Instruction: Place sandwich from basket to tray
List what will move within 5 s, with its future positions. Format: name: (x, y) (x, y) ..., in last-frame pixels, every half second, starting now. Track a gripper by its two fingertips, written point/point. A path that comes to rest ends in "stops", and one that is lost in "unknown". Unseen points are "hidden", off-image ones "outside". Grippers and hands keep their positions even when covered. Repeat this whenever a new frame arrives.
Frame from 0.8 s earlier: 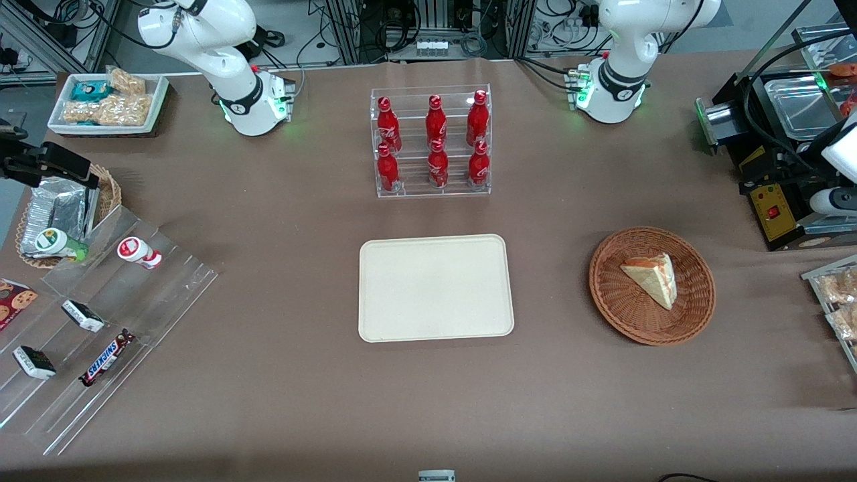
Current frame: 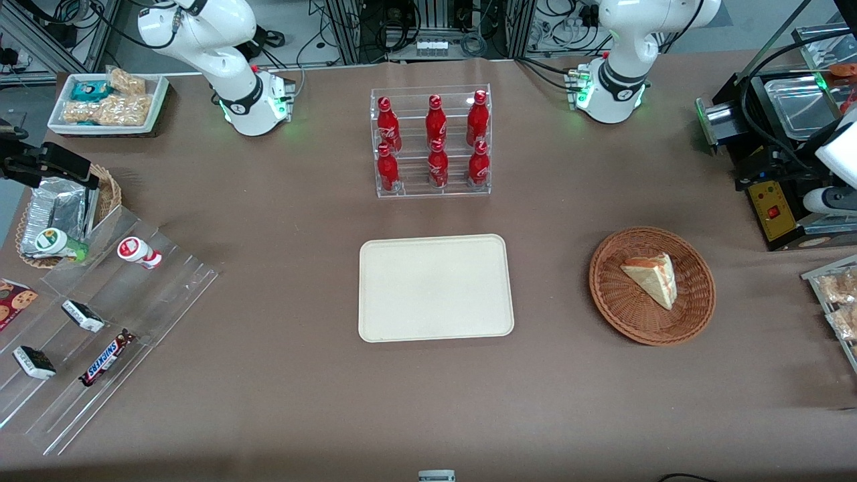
triangular sandwich: (652, 278) (652, 278) (652, 278) (652, 278) (652, 278) (652, 281) (601, 290) (522, 295) (448, 292) (432, 289) (430, 288)
gripper: (739, 186)/(796, 190) (713, 199)/(764, 204) (671, 237)/(714, 239) (662, 262)/(696, 246) (656, 278)/(676, 252) (659, 283)/(664, 269) (632, 285)/(636, 280) (515, 290)/(521, 288) (449, 279)/(455, 278) (432, 280)/(437, 279) (417, 280)/(440, 276)

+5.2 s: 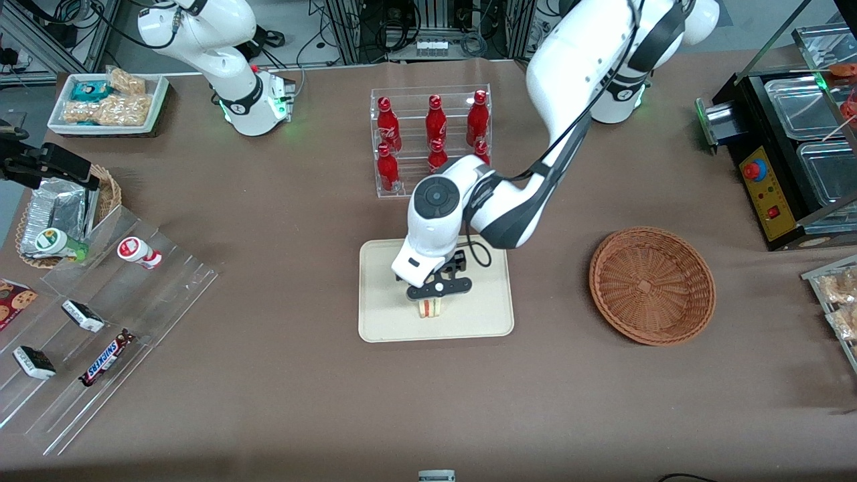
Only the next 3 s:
gripper: (412, 282)/(448, 276) (477, 293)/(518, 280) (564, 281)/(607, 271) (661, 242)/(712, 241) (696, 219)/(750, 217) (712, 209)/(768, 210) (712, 208)/(769, 210)

